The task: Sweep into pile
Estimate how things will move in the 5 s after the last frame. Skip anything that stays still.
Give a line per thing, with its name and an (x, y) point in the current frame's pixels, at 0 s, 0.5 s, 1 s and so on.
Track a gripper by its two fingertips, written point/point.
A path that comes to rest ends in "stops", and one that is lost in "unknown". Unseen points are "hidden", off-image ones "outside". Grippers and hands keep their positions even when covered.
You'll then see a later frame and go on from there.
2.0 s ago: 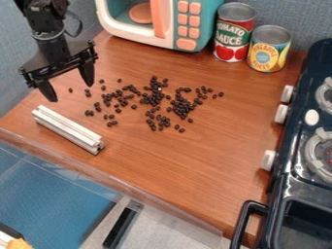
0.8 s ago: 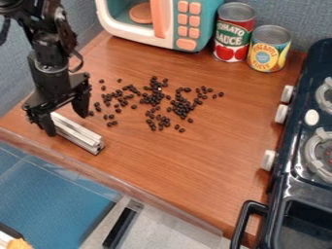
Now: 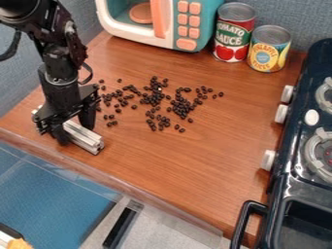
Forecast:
silver aluminum bar: (68, 129) (75, 119) (83, 113) (92, 107) (99, 103) (113, 104) (129, 108) (144, 114) (117, 94) (87, 72) (82, 73)
black beans: (151, 103) (152, 103) (152, 103) (153, 103) (154, 103) (158, 103) (163, 104) (168, 106) stops
black robot gripper: (64, 145)/(89, 130) (70, 132)/(87, 123) (77, 124)/(95, 118) (83, 117)/(104, 113) (89, 112)/(109, 111) (102, 111)/(123, 112) (118, 114)/(139, 117) (133, 119)/(153, 124) (107, 102)/(128, 105) (77, 83)/(99, 84) (71, 81)/(91, 84)

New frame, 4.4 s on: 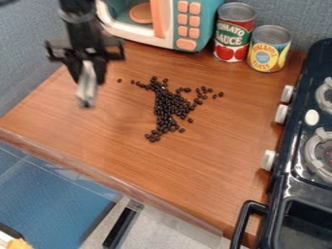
silver aluminum bar: (88, 72) (83, 73) (77, 73) (72, 74) (90, 78) (122, 91) (138, 97) (146, 103) (133, 87) (108, 71) (118, 89)
black beans: (170, 107) (170, 107) (170, 107) (170, 107) (170, 107) (171, 107) (173, 108) (177, 109) stops
black robot gripper: (78, 83)/(100, 84) (72, 81)/(92, 84) (67, 79)/(84, 85) (61, 77)/(76, 85) (78, 80)/(93, 89) (110, 92)/(126, 101) (125, 98)/(142, 108) (133, 104)/(150, 113) (121, 88)/(139, 97) (96, 73)/(114, 81) (107, 91)/(124, 99)

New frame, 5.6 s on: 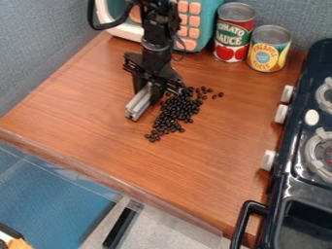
silver aluminum bar: (149, 94) (151, 90) (135, 81) (116, 98) (109, 127) (108, 149) (132, 141) (156, 134) (137, 121) (108, 106) (78, 92)
black robot gripper: (137, 96)/(154, 104) (139, 93)/(156, 102) (122, 84)/(141, 93) (104, 103)/(124, 108) (97, 134)/(119, 136) (97, 158)/(120, 157) (123, 151)/(145, 148) (148, 144)/(170, 139) (129, 130)/(150, 126) (98, 114)/(118, 112) (67, 98)/(87, 98)

